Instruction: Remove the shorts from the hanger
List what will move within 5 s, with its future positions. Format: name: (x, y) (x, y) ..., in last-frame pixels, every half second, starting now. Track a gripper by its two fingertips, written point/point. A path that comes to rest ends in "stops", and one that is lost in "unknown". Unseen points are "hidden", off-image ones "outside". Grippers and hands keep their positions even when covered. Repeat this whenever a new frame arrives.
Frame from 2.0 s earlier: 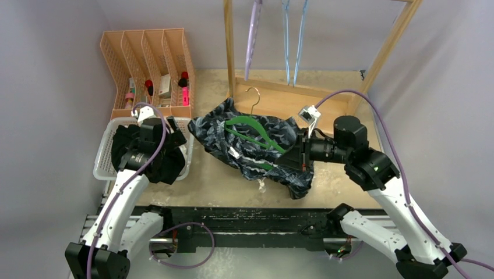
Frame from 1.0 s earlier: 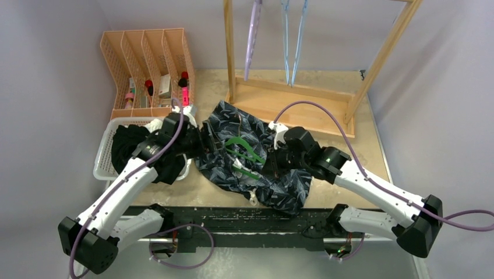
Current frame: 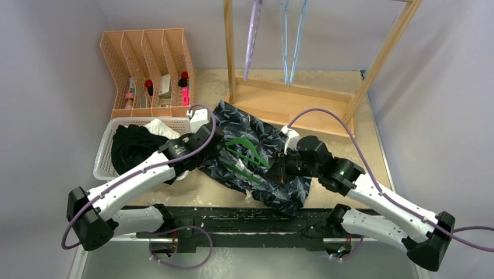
green hanger: (245, 157) (245, 158) (248, 153) (251, 151) (251, 152) (254, 151) (252, 151) (249, 151) (249, 149) (253, 147) (249, 154)
robot's left gripper: (212, 149)/(215, 149) (208, 145)/(208, 145) (203, 135)/(203, 135) (199, 122)/(199, 122) (193, 128)/(193, 128) (190, 137)/(190, 137) (189, 154)/(189, 154) (188, 151)/(200, 145) (225, 167)/(238, 165) (256, 181)/(269, 180) (245, 153)/(258, 144)
robot's right gripper: (264, 177)/(265, 176) (267, 180)/(267, 179) (276, 181)/(277, 181) (278, 181)/(279, 180) (280, 183)/(280, 183) (282, 180)/(283, 179) (272, 171)/(272, 170) (269, 171)/(270, 171) (268, 169)/(269, 169) (271, 170)/(272, 171) (265, 175)/(266, 175)

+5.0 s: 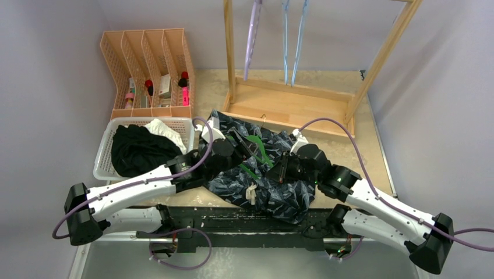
green hanger: (249, 154) (245, 156) (245, 156) (236, 153) (232, 144) (229, 134) (217, 135) (207, 135) (210, 136) stops
robot's left gripper: (244, 154)/(257, 145) (252, 147)/(264, 140) (258, 148)/(261, 147) (242, 143)/(245, 141) (231, 128)/(233, 126) (222, 125)/(222, 125) (212, 129)/(212, 129) (197, 130)/(197, 130) (210, 133)/(210, 133) (208, 134)/(208, 134) (202, 135)/(202, 135)
robot's right gripper: (266, 175)/(267, 175) (263, 176)/(264, 176) (263, 177)/(264, 176) (261, 179)/(269, 178) (269, 181)/(271, 181) (268, 179)/(272, 179) (267, 153)/(267, 153) (246, 141)/(258, 140) (254, 165)/(265, 159) (228, 183)/(237, 172) (228, 175)/(232, 171)

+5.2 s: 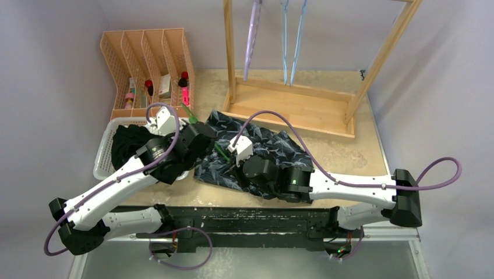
green hanger: (208, 139) (213, 153) (225, 158) (231, 160) (229, 160) (228, 160) (228, 160) (228, 160) (228, 160) (229, 160) (237, 162)
robot's left gripper: (204, 133)/(204, 133) (191, 135)/(204, 123) (199, 120)/(216, 110) (222, 115)/(241, 109) (220, 119)/(234, 115) (215, 119)/(227, 116) (213, 116)/(223, 113) (213, 116)/(223, 113) (211, 116)/(221, 113) (206, 115)/(222, 111) (202, 116)/(224, 108)
robot's right gripper: (231, 169)/(231, 169) (244, 181)/(244, 181) (257, 185)/(257, 185) (257, 188)/(257, 188) (255, 188)/(255, 188) (255, 188)/(255, 188) (254, 187)/(254, 187) (254, 187)/(254, 187) (255, 187)/(255, 187) (254, 188)/(254, 188) (261, 192)/(261, 192)

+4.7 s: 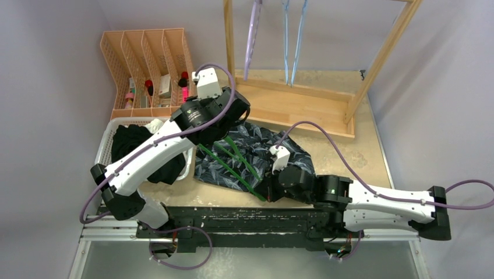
green hanger: (231, 160) (241, 163) (259, 162) (282, 149) (293, 134) (307, 122) (311, 108) (319, 87) (326, 59) (332, 34) (326, 33)
robot's left gripper: (205, 115)/(224, 109) (207, 114)/(229, 107) (197, 117)/(220, 108) (198, 118)/(221, 109) (199, 119)/(222, 110) (199, 122)/(222, 113) (198, 125)/(221, 116) (197, 127)/(220, 119) (199, 134)/(222, 127) stops
robot's right gripper: (255, 188)/(255, 188) (263, 192)/(263, 192) (282, 187)/(282, 187) (302, 170)/(302, 170) (310, 158)/(310, 158) (313, 141)/(313, 141) (321, 123)/(321, 123) (327, 108)/(327, 108) (342, 80)/(342, 80) (341, 57)/(342, 57) (337, 54)/(337, 54)

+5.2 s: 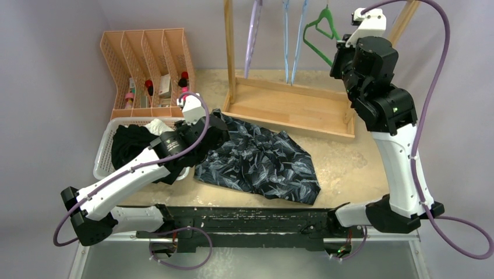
dark patterned shorts: (255, 160) (255, 160) (255, 160) (255, 160) (255, 160) (255, 160) (256, 161) (248, 165) (246, 168) (245, 168) (240, 163)
green hanger: (323, 35) (337, 42) (336, 39) (336, 40) (336, 41) (336, 46) (341, 44) stops
robot's left gripper: (201, 136)/(224, 129) (197, 136)/(220, 128) (199, 139)/(222, 130) (209, 153)/(232, 146) (233, 160)/(255, 156) (245, 169)/(256, 170) (249, 155)/(249, 155) (238, 144)/(243, 144) (236, 163)/(255, 165) (240, 172)/(257, 175) (241, 171)/(241, 171)
robot's right gripper: (338, 54)/(339, 54) (341, 72)/(347, 73) (333, 89)/(356, 94) (301, 158)/(316, 165) (290, 172)/(304, 180) (295, 170)/(308, 178) (299, 171)/(312, 180) stops

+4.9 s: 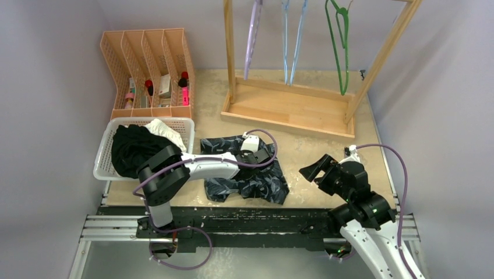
dark patterned shorts: (244, 168) (229, 148) (206, 140) (182, 143) (158, 147) (170, 146) (189, 145) (193, 144) stops
white plastic basket: (144, 149) (144, 149) (144, 149) (144, 149) (144, 149) (161, 149) (181, 149) (188, 149) stops
black garment: (147, 153) (147, 153) (147, 153) (147, 153) (147, 153) (164, 154) (185, 155) (192, 155) stops
robot's left gripper: (244, 172)/(244, 172) (227, 143)/(228, 143) (195, 121)/(196, 121) (149, 102)/(150, 102) (150, 153)/(150, 153) (169, 156)/(169, 155) (208, 154)/(208, 153) (179, 130)/(183, 127) (181, 153)/(191, 146) (161, 120)/(176, 108) (169, 157)/(182, 148)

